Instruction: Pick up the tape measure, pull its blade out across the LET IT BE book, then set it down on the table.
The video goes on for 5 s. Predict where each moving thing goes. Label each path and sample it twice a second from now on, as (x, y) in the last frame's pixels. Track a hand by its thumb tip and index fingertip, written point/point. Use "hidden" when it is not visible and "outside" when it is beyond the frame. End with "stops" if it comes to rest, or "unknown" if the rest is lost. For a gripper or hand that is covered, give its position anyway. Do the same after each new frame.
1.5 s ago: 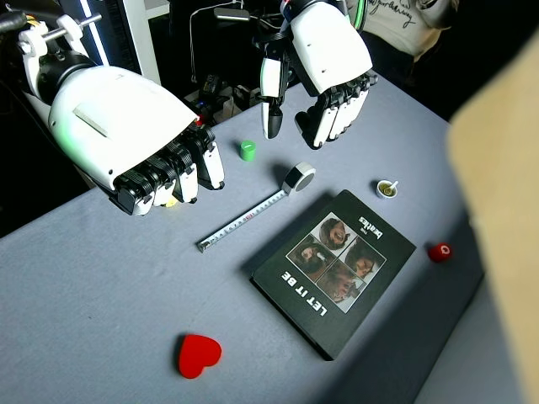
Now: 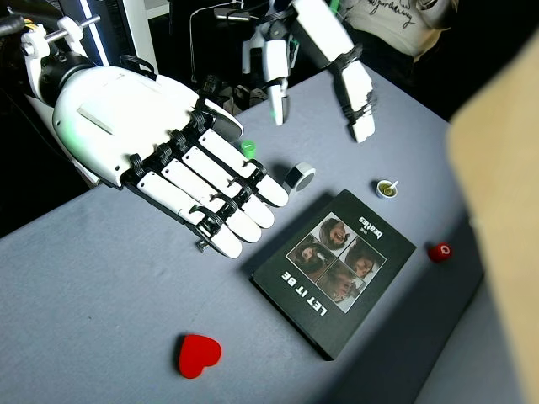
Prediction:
left robot hand: (238, 135)/(285, 200) (239, 135)/(286, 200) (239, 135)/(287, 199) (239, 133)/(288, 197) (240, 132)/(288, 197) (241, 131)/(288, 195) (240, 130)/(287, 194) (241, 127)/(287, 192) (243, 120)/(291, 183) stops
right robot hand: (280, 123)/(362, 140) (275, 134)/(343, 159) (271, 145)/(324, 179) (273, 153)/(318, 189) (287, 158)/(332, 192) (286, 162)/(327, 197) (288, 162)/(331, 196) (277, 162)/(317, 196) (282, 167)/(321, 194) stops

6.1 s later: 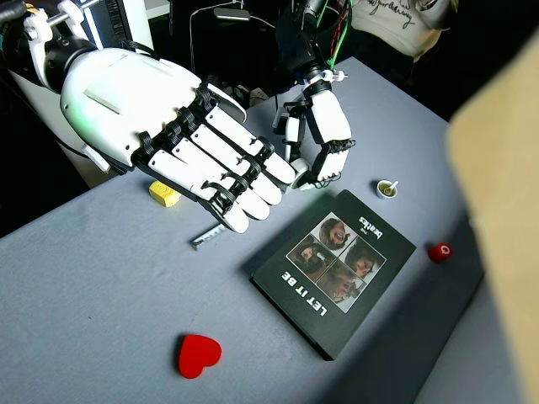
silver and black tape measure: (296, 174) (331, 171) (365, 181) (388, 183) (404, 183) stops
left robot hand: (243, 119)/(292, 180) (304, 152)/(353, 182) (321, 197)/(354, 209) (327, 228)/(355, 244) (336, 256)/(359, 278) (345, 268)/(368, 290) (350, 270)/(374, 292) (352, 271)/(377, 294) (352, 271)/(376, 298) (350, 270)/(374, 296) (347, 268)/(371, 293)
right robot hand: (291, 167)/(302, 186) (321, 162)/(340, 184) (357, 173)/(375, 194) (380, 174)/(399, 196) (394, 174)/(417, 196) stops

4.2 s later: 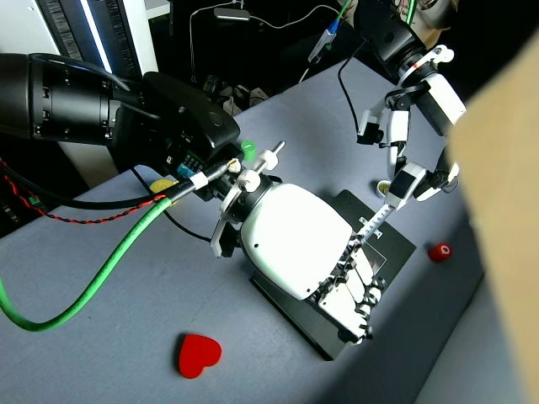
left robot hand: (351, 272)/(375, 300) (349, 269)/(373, 294) (346, 268)/(369, 292) (343, 267)/(365, 291) (341, 267)/(363, 293) (340, 269)/(362, 296) (342, 270)/(363, 297) (342, 270)/(364, 297) (344, 271)/(365, 298) (344, 270)/(357, 285) (343, 270)/(354, 281)

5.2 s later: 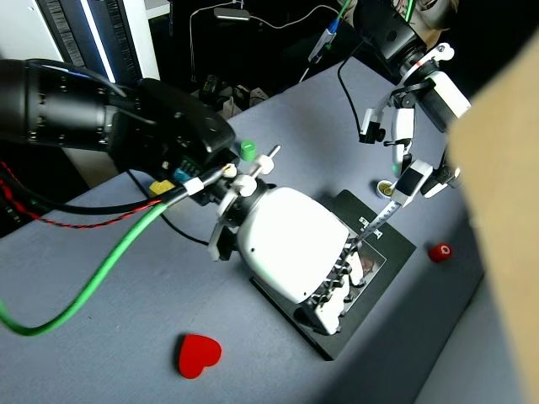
left robot hand: (343, 270)/(353, 281) (321, 285)/(334, 298) (311, 300)/(325, 317) (301, 315)/(316, 336) (294, 324)/(310, 348) (336, 279)/(354, 299) (345, 270)/(371, 299) (342, 275)/(367, 305) (341, 273)/(365, 301) (339, 270)/(360, 298) (339, 271)/(360, 300)

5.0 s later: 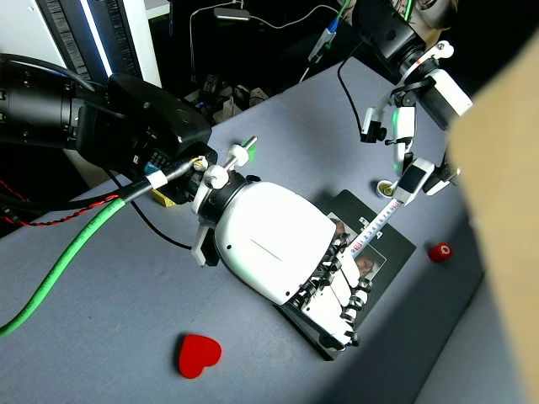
left robot hand: (339, 271)/(360, 300) (339, 271)/(352, 288) (339, 272)/(350, 285) (327, 282)/(339, 296) (307, 298)/(320, 315) (285, 324)/(301, 347) (264, 348)/(283, 375) (255, 357)/(276, 387) (245, 363)/(271, 398) (243, 339)/(284, 399) (249, 288)/(302, 374)

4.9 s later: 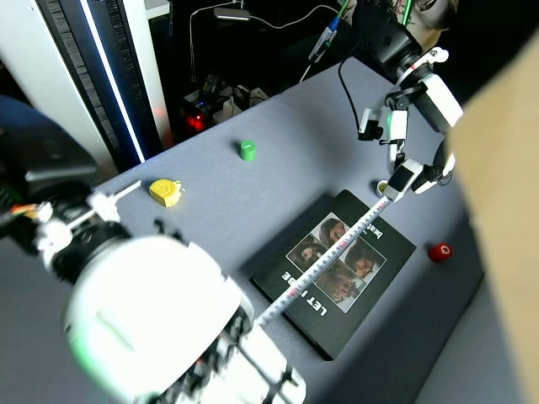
silver and black tape measure: (404, 178) (418, 178) (429, 178) (413, 178) (411, 178) (409, 178) (408, 172) (377, 147) (350, 146) (345, 155) (353, 160)
left robot hand: (245, 309)/(299, 396) (257, 239)/(310, 322) (268, 175)/(319, 254) (259, 164)/(314, 233) (259, 162)/(317, 227) (258, 164)/(317, 227) (258, 166)/(315, 228) (258, 167)/(316, 229) (255, 158)/(318, 214) (247, 155)/(311, 206) (245, 155)/(310, 202)
right robot hand: (393, 172)/(415, 191) (409, 170)/(429, 190) (421, 169)/(440, 189) (406, 171)/(422, 189) (403, 170)/(419, 189) (402, 170)/(418, 190) (400, 164)/(419, 185) (371, 139)/(387, 161) (345, 138)/(359, 159) (340, 147)/(354, 167) (348, 153)/(361, 172)

